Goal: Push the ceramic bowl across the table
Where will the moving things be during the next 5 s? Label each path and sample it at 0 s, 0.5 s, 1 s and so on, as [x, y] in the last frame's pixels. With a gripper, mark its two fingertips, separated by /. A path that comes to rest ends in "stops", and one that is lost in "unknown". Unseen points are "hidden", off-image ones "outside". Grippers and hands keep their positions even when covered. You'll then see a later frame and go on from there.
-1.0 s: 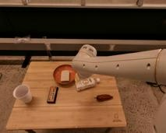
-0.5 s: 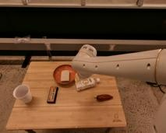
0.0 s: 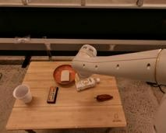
robot's right gripper: [77, 83]/[93, 74] [77, 83]/[93, 74] [77, 83]/[93, 74] [75, 76]/[90, 68] [66, 71]/[79, 64] [62, 74]/[74, 67] [63, 75]/[75, 69] [63, 78]/[75, 72] [58, 79]/[71, 72] [55, 81]/[67, 74] [54, 82]/[66, 74]

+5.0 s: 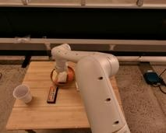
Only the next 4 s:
reddish-brown ceramic bowl: [63, 76] [63, 76] [62, 76] [61, 77] [59, 80] [58, 83] [59, 86] [63, 90] [66, 92]
beige rectangular block: [63, 77] [62, 77] [62, 78] [61, 79] [60, 82] [59, 85] [61, 88] [64, 92] [67, 94]
orange and black snack bar: [53, 95] [53, 95] [53, 95] [52, 95] [51, 98] [49, 102] [48, 105] [47, 106] [46, 107]
robot's right gripper: [54, 82]/[66, 74] [56, 80]/[68, 73] [55, 83]/[67, 75] [54, 85]/[66, 77] [53, 88]/[65, 79] [53, 93]/[65, 83] [56, 97]/[67, 87] [60, 101]/[72, 90] [65, 101]/[77, 91]

